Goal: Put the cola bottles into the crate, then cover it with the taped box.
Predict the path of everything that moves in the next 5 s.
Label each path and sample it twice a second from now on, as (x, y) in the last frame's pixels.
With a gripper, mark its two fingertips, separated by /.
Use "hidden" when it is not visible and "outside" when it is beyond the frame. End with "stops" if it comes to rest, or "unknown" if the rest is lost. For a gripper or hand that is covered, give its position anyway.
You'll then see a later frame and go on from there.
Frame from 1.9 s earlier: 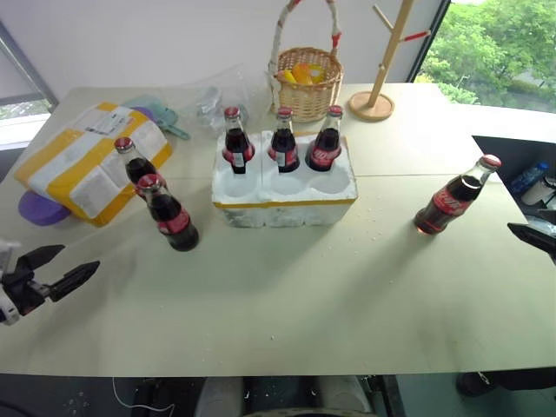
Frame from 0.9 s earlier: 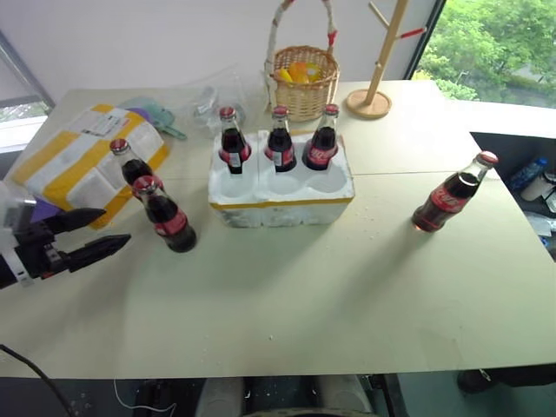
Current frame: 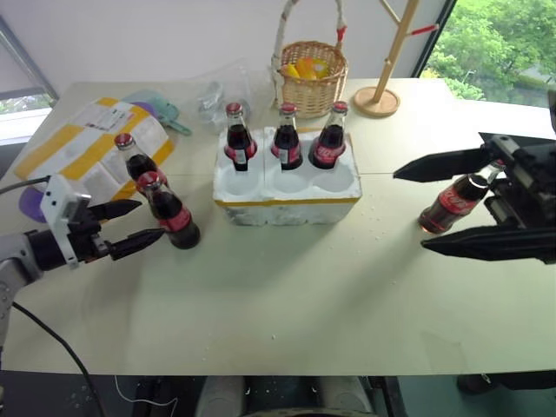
glass cola bottle: (170, 216) (170, 216) (173, 217) (222, 158) (287, 135) (298, 141) (299, 161) (299, 165) stops
glass cola bottle: (151, 173) (151, 173) (151, 173) (151, 173) (151, 173) (151, 173) (151, 173) (151, 173) (151, 173) (154, 172) (166, 168)
left gripper: (142, 202)/(166, 230) (169, 202)/(191, 228) (175, 212)/(195, 233) (235, 164)/(252, 192) (295, 143)/(310, 161) (305, 147)/(317, 166) (301, 141)/(320, 173) (215, 171)/(239, 202) (122, 171)/(161, 183) (146, 161)/(176, 174) (166, 160)/(189, 172)
right gripper: (393, 175)/(420, 243) (389, 168)/(414, 234) (393, 174)/(415, 237) (393, 176)/(410, 235) (393, 174)/(405, 230) (400, 165)/(398, 214) (399, 163)/(394, 209) (394, 162)/(390, 207) (390, 156)/(387, 200) (388, 153)/(385, 196) (389, 152)/(384, 195)

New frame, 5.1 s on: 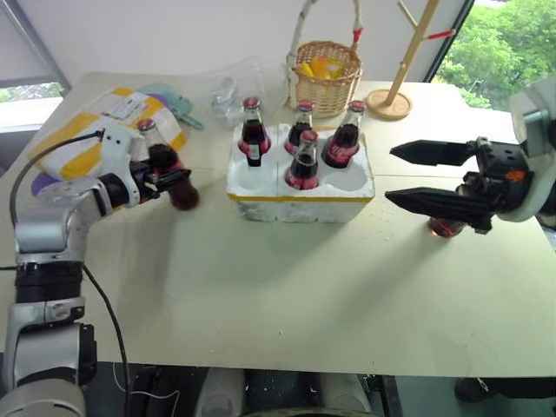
glass cola bottle: (169, 168) (237, 115) (257, 151) (251, 163) stops
glass cola bottle: (457, 198) (457, 198) (457, 198) (457, 198) (457, 198) (458, 198) (462, 188) (459, 127) (388, 116) (352, 140) (338, 143)
left gripper: (170, 160)/(191, 171) (243, 109)/(261, 124) (264, 153)/(277, 173) (258, 150)/(279, 178) (228, 157)/(237, 190) (256, 177)/(263, 215) (258, 175)/(266, 212) (252, 170)/(263, 208) (244, 169)/(258, 205) (233, 165)/(251, 200) (234, 162)/(253, 198)
right gripper: (389, 152)/(384, 195) (393, 157)/(385, 198) (400, 154)/(390, 193) (400, 155)/(387, 192) (431, 219)/(407, 241) (488, 216)/(450, 220) (470, 184)/(435, 184) (454, 123)/(425, 127) (381, 119)/(355, 124) (349, 139)/(324, 152) (335, 145)/(315, 157)

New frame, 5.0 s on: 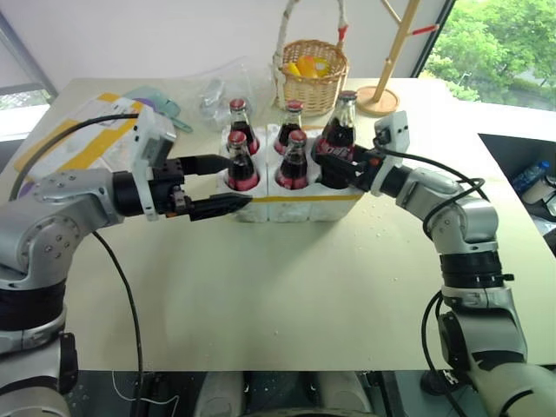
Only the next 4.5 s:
glass cola bottle: (338, 143) (343, 160) (346, 164) (346, 164) (346, 164) (346, 164) (346, 164) (346, 164) (346, 164) hidden
white foam box with yellow tape: (99, 155) (99, 155) (99, 155) (99, 155) (100, 153) (103, 148) (98, 107) (167, 73) (265, 109) (304, 129)
left gripper: (234, 162)/(253, 198) (232, 160)/(251, 195) (194, 168)/(216, 200) (80, 184)/(106, 213) (62, 183)/(84, 208) (66, 181)/(80, 199) (53, 136)/(65, 156) (102, 93)/(110, 115) (188, 99)/(190, 119) (223, 104)/(222, 124)
right gripper: (335, 145)/(315, 157) (346, 152)/(318, 175) (372, 145)/(347, 171) (391, 148)/(374, 181) (399, 142)/(383, 175) (405, 137)/(389, 171) (406, 148)/(393, 183) (411, 155)/(397, 188) (420, 158)/(403, 190) (425, 158)/(405, 188)

